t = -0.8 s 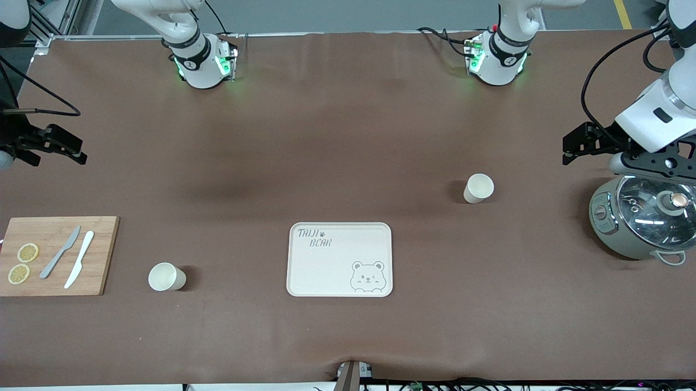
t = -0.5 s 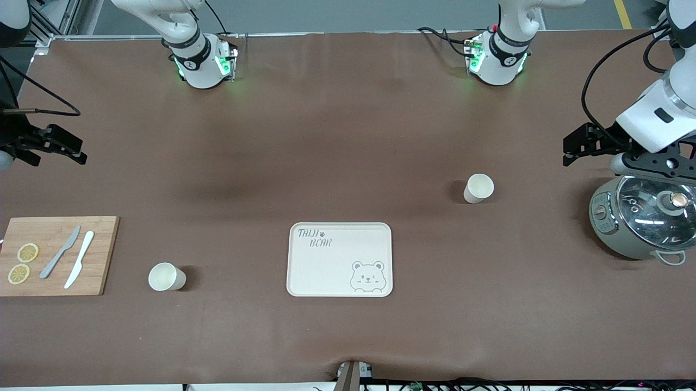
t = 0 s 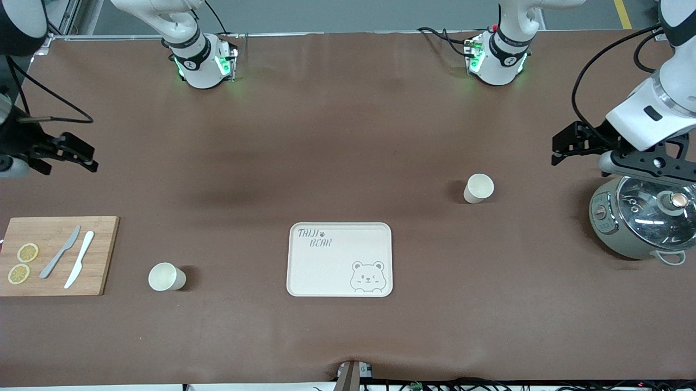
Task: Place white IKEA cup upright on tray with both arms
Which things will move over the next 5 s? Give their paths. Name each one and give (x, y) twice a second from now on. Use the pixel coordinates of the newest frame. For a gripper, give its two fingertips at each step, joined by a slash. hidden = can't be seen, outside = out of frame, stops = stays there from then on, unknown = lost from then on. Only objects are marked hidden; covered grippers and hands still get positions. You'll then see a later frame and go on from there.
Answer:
white cup: (166, 277) (166, 277) (166, 277) (166, 277) (169, 278) (171, 280) (178, 284) (208, 284) (252, 276) hidden hidden
white cup: (478, 188) (478, 188) (478, 188) (478, 188) (478, 188) (478, 188) (478, 188) (480, 193) (474, 207) (425, 226) (386, 252)
robot's left gripper: (552, 162)/(598, 173) (494, 189)/(535, 198) (459, 206)/(498, 214) (476, 188)/(511, 197) (481, 185)/(513, 193) (478, 186)/(507, 193) (479, 196)/(508, 203) (483, 200)/(500, 205) (482, 215)/(484, 216) (438, 228)/(439, 228) (396, 259)/(397, 259)
robot's right gripper: (54, 172)/(96, 169) (104, 208)/(143, 205) (128, 250)/(163, 247) (151, 272)/(183, 269) (165, 279)/(194, 276) (178, 281)/(183, 280) (181, 287)/(182, 287) (217, 286)/(217, 286) (264, 276)/(265, 276) (296, 272)/(297, 272) (313, 263)/(313, 263)

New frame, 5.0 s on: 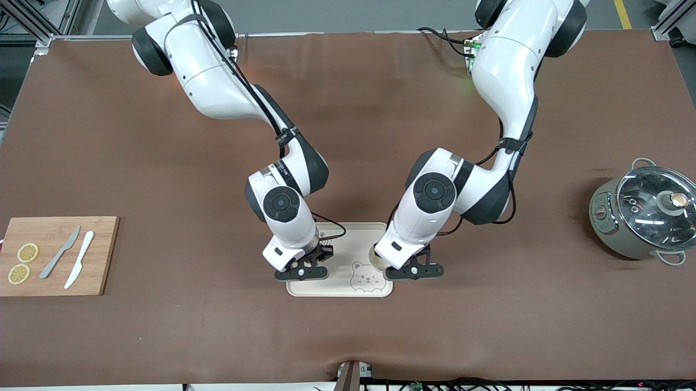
white cup: (383, 254) (356, 253) stops
robot's left gripper: (393, 260)/(395, 260) (362, 257)/(363, 257) (360, 256)/(361, 256) (362, 255)/(363, 256) (358, 260)/(379, 258) (407, 274)/(443, 272) (473, 285)/(509, 289) (499, 266)/(536, 269) (535, 175)/(577, 179) (565, 146)/(612, 152) (573, 150)/(621, 159)
robot's right gripper: (313, 263)/(314, 263) (311, 262)/(322, 261) (304, 264)/(327, 263) (286, 268)/(311, 267) (236, 280)/(271, 283) (175, 278)/(211, 284) (120, 267)/(157, 270) (77, 225)/(116, 228) (54, 183)/(94, 184) (47, 155)/(89, 156) (45, 153)/(87, 154)

